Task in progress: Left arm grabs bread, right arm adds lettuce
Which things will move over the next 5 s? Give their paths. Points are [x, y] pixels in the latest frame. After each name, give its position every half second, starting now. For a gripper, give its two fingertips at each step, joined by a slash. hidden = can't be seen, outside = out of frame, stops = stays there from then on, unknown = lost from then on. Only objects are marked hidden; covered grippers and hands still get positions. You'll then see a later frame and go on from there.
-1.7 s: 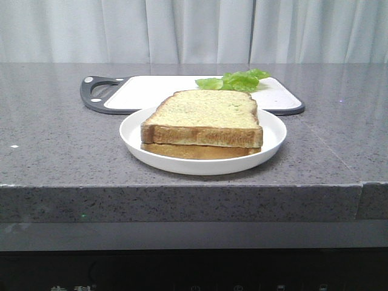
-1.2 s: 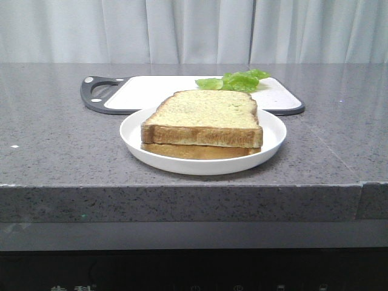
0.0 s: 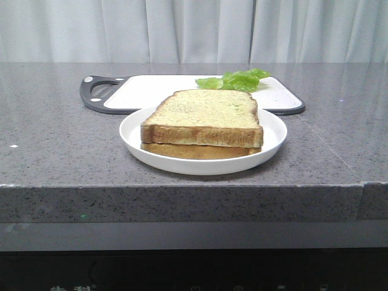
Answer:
slice of bread: [203, 118] [203, 118] [203, 118] [203, 118] [205, 118] [205, 117] [189, 85] [98, 52] hidden hidden hidden
robot's left gripper: outside outside outside [153, 64]/[187, 48] [188, 96]/[218, 81] [205, 94]/[216, 88] [201, 45]/[205, 42] outside outside outside outside

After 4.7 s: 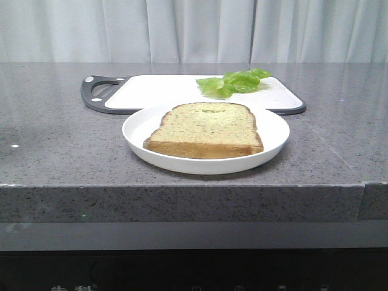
green lettuce leaf: [233, 82] [233, 82] [233, 82] [233, 82] [235, 83] [238, 55] [232, 32] [217, 70] [205, 106] [206, 110] [211, 114]
robot's right gripper: outside [365, 12]/outside [256, 55]/[285, 47] [239, 78]/[262, 71] [249, 76]/[252, 76] [251, 45]/[254, 44] [251, 15]/[255, 14] [242, 58]/[246, 58] [228, 89]/[232, 88] [227, 92]/[233, 91] [245, 27]/[270, 27]

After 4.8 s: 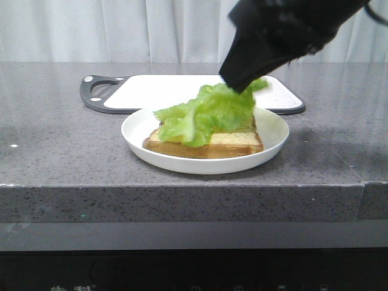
slice of bread: hidden hidden hidden [17, 25] [101, 20] [185, 16] [212, 24] [215, 68] [209, 83] [207, 94] [207, 95]
green lettuce leaf: [210, 113] [212, 116] [212, 116] [212, 116] [212, 116] [212, 116] [212, 116] [212, 116] [212, 118] stops
robot's left gripper: outside outside outside outside outside outside outside [216, 21]/[219, 16] [210, 41]/[212, 38] [201, 67]/[215, 44] [127, 40]/[142, 1]
robot's right gripper: [223, 77]/[246, 74] outside outside outside stops

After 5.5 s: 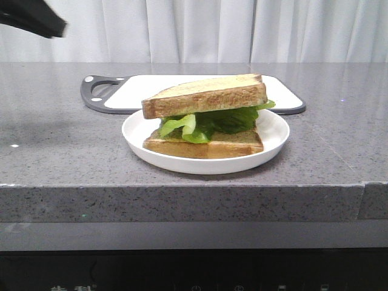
robot's left gripper: [68, 7]/[68, 7] outside stops

